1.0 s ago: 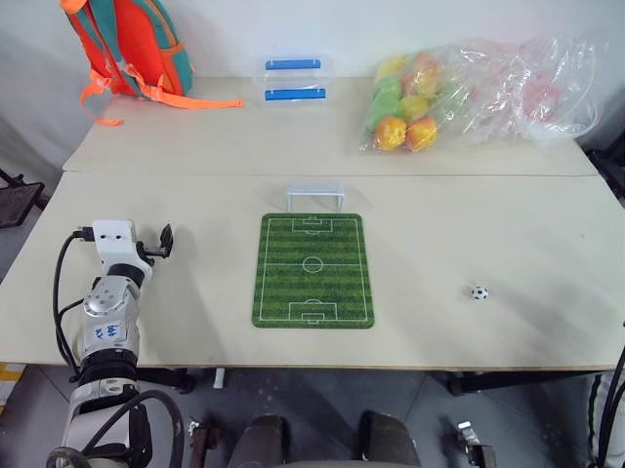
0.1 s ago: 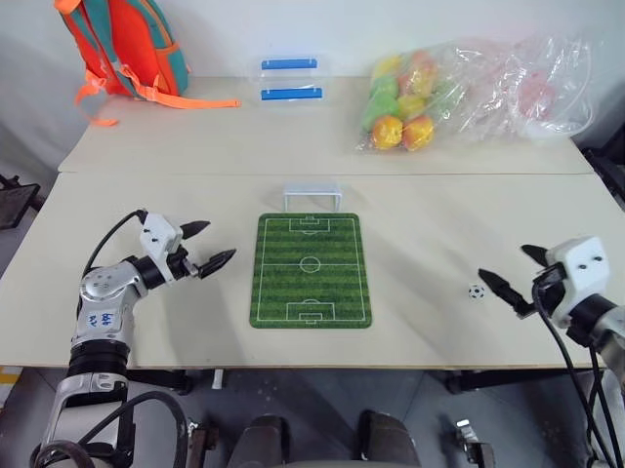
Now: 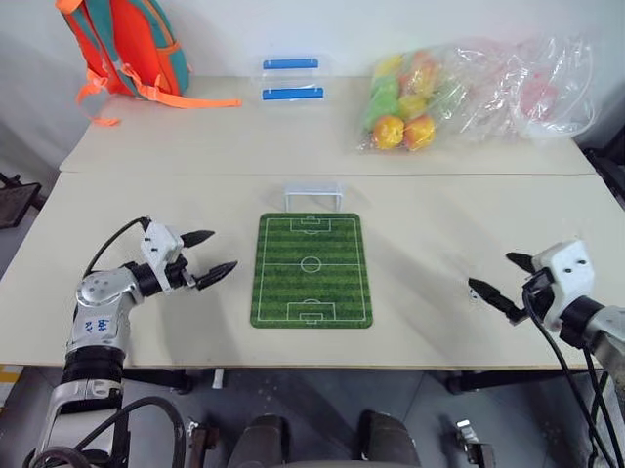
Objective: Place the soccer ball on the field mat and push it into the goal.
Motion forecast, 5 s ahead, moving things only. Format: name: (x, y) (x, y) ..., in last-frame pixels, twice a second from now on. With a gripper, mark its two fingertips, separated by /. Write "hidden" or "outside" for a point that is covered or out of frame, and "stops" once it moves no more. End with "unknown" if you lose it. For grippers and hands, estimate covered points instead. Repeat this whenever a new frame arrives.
small black and white soccer ball: (476, 292) (476, 292) (461, 265) (318, 285) (304, 305) (298, 312) (301, 308) (304, 305) (304, 305) (303, 298) (305, 259)
left gripper: (215, 232)/(237, 261) (220, 240)/(241, 271) (224, 239)/(243, 271) (230, 270)/(237, 310) (224, 283)/(229, 325) (223, 286)/(227, 329) (226, 281)/(231, 324) (229, 276)/(234, 319) (232, 275)/(236, 319) (232, 275)/(236, 319) (217, 260)/(227, 298)
right gripper: (506, 254)/(469, 279) (482, 278)/(456, 298) (454, 256)/(444, 268) (309, 277)/(308, 294) (295, 298)/(294, 315) (286, 303)/(288, 321) (282, 294)/(284, 318) (272, 280)/(275, 309) (305, 334)/(304, 340) (297, 307)/(296, 313) (346, 287)/(342, 306)

